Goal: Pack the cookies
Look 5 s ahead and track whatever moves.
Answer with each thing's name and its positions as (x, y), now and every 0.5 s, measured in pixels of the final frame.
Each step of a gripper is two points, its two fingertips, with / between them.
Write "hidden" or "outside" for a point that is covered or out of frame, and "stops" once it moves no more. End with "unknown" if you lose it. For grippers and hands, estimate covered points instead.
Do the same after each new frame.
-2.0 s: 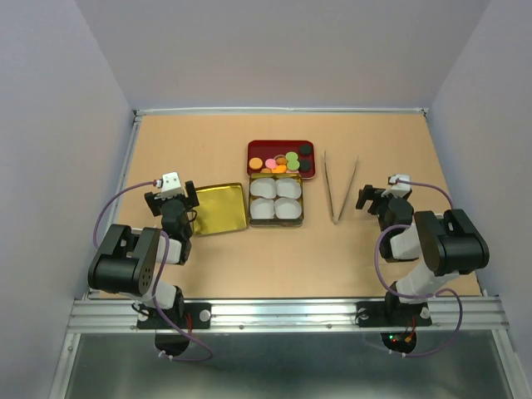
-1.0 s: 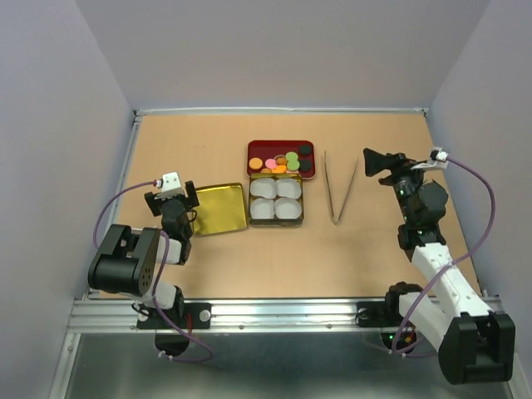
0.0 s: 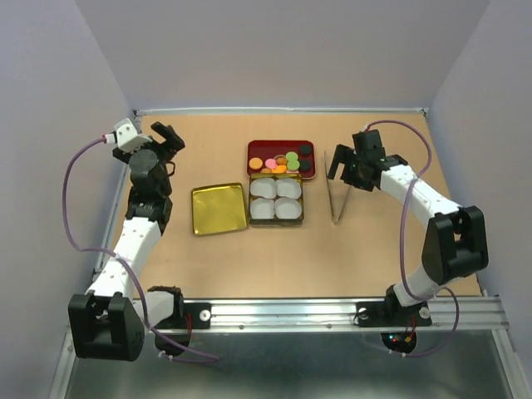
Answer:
gold tin with white paper cups: (276, 199) (276, 199) (276, 199) (277, 200) (281, 207) (285, 225) (283, 227) stops
metal tongs: (339, 188) (339, 188) (339, 188) (339, 188) (339, 188) (340, 188) (341, 188) (342, 187) (337, 179) (313, 161) (306, 161)
robot's left gripper: (144, 142)/(169, 126) (224, 174)/(249, 168) (240, 188)/(254, 186) (246, 199)/(254, 198) (257, 206)/(257, 206) (256, 225)/(256, 225) (251, 228)/(260, 228) (249, 229)/(259, 229) (250, 199)/(271, 198) (269, 143)/(293, 140) (295, 153)/(315, 150)
robot's right gripper: (331, 176)/(356, 184) (330, 186)/(355, 194) (331, 192)/(356, 199) (331, 195)/(356, 202) (332, 197)/(357, 204) (331, 197)/(356, 204) (326, 202)/(351, 209) (337, 201)/(340, 201) (335, 188)/(338, 189) (311, 184)/(313, 185) (301, 184)/(303, 184)

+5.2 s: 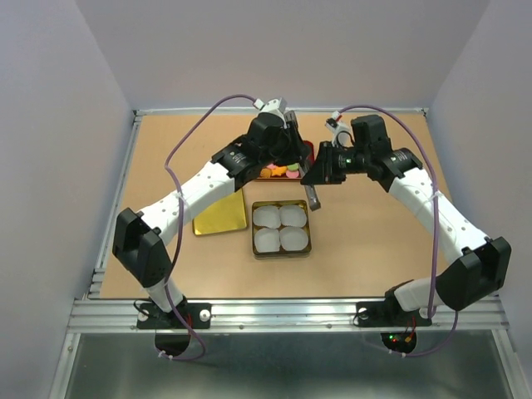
metal tongs: (303, 161) (305, 161) (301, 169) (300, 173) (302, 173) (304, 172) (303, 174) (304, 178) (303, 182) (301, 185) (300, 188)
robot's left gripper: (301, 153)/(310, 151) (306, 154)/(312, 152) (299, 175)/(304, 171) (302, 165)/(305, 160) (300, 166)/(304, 161) (282, 173)/(297, 157) (201, 170)/(221, 154) (186, 188)/(209, 175) (188, 191)/(211, 179) (189, 192)/(212, 180) (192, 194)/(215, 183)
robot's right gripper: (300, 182)/(302, 182) (297, 178)/(309, 179) (294, 176)/(312, 176) (295, 184)/(308, 184) (297, 185)/(299, 185) (299, 185)/(302, 185) (298, 186)/(305, 186) (300, 188)/(312, 188) (298, 194)/(309, 194) (295, 198)/(306, 198) (292, 200)/(303, 201)

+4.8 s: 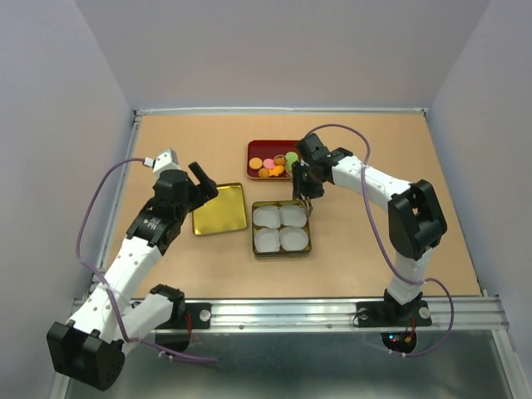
metal tongs: (300, 187) (300, 189) (299, 190) (300, 180) (301, 177) (303, 167) (304, 178) (299, 207) (295, 237) (292, 237) (290, 236)
green round cookie: (291, 165) (290, 166) (292, 165) (288, 159) (288, 154) (288, 142) (273, 144) (268, 180) (263, 215) stops
robot's right gripper: (293, 199)/(303, 199) (292, 202)/(304, 203) (294, 203)/(301, 203) (294, 196)/(300, 196) (300, 192)/(305, 192) (300, 180)/(305, 180) (297, 202)/(301, 202) (300, 261)/(304, 262) (289, 253)/(293, 254) (286, 250)/(290, 252) (283, 249)/(287, 250)

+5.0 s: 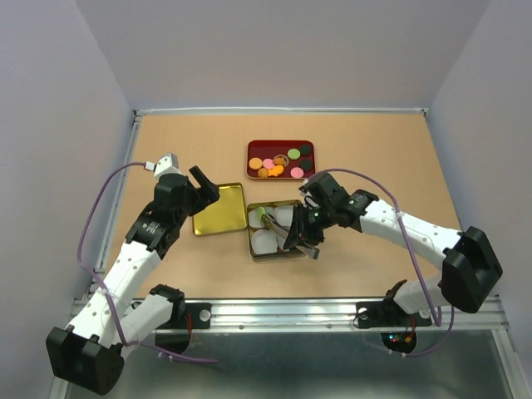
metal tongs: (290, 236) (288, 237) (285, 229) (296, 191) (296, 173) (291, 169) (291, 170) (292, 171) (301, 168) (318, 206) (317, 237)
golden-brown swirl cookie: (279, 160) (279, 160) (279, 160) (279, 160) (279, 160) (279, 160) (280, 160) (282, 159) (289, 152) (296, 186) (292, 219)
robot's left gripper: (195, 198)/(217, 187) (195, 198)/(217, 186) (195, 197)/(217, 186) (195, 197)/(217, 186) (205, 213)/(225, 203) (212, 219)/(229, 208) (214, 217)/(232, 206) (213, 212)/(231, 202) (210, 209)/(228, 198) stops
robot's right gripper: (283, 249)/(287, 250) (280, 252)/(288, 255) (278, 245)/(289, 249) (284, 206)/(296, 209) (288, 181)/(299, 184) (283, 178)/(294, 180) (283, 183)/(292, 185) (285, 182)/(293, 184) (293, 170)/(301, 172) (316, 223)/(323, 225) (310, 250)/(317, 252)

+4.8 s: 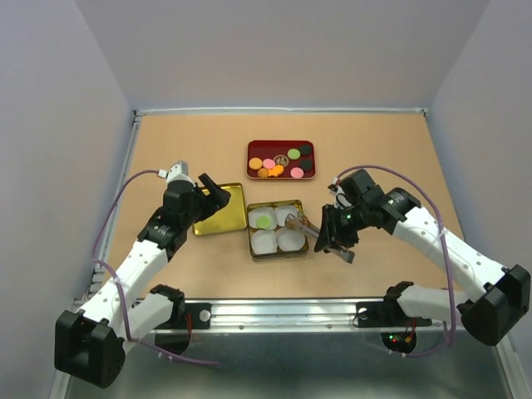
metal tongs: (320, 238) (313, 235) (309, 227) (306, 220) (301, 207) (295, 193) (291, 184) (291, 182) (288, 185) (288, 187) (289, 176)
golden-brown swirl cookie: (294, 220) (288, 219) (287, 217) stops
robot's right gripper: (314, 250)/(321, 251) (308, 247)/(315, 248) (306, 243)/(313, 244) (300, 239)/(314, 241) (296, 220)/(308, 222) (286, 200)/(296, 201) (283, 191)/(292, 192) (288, 192)/(299, 194) (280, 199)/(292, 202) (284, 202)/(289, 203) (285, 192)/(290, 194)

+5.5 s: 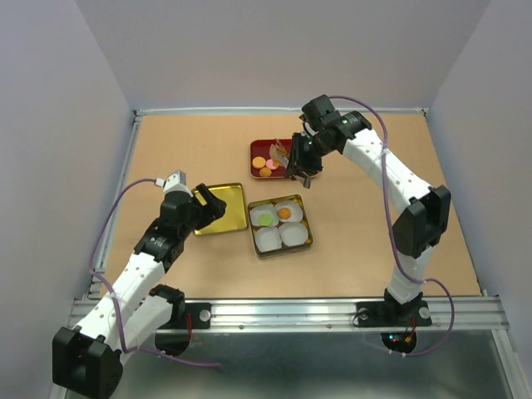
metal tongs: (290, 164) (296, 222) (294, 238) (296, 249) (295, 250) (292, 244) (285, 217) (280, 191) (280, 183) stops
orange fish-shaped cookie: (278, 156) (267, 216) (265, 230) (268, 239) (268, 240) stops
robot's right gripper: (285, 178)/(290, 180) (292, 237)/(296, 238) (292, 254)/(296, 255) (291, 266)/(295, 266) (290, 266)/(296, 267) (287, 260)/(295, 261) (279, 239)/(289, 239) (276, 198)/(286, 198) (277, 192)/(286, 193) (273, 194)/(282, 195) (274, 201)/(284, 202)

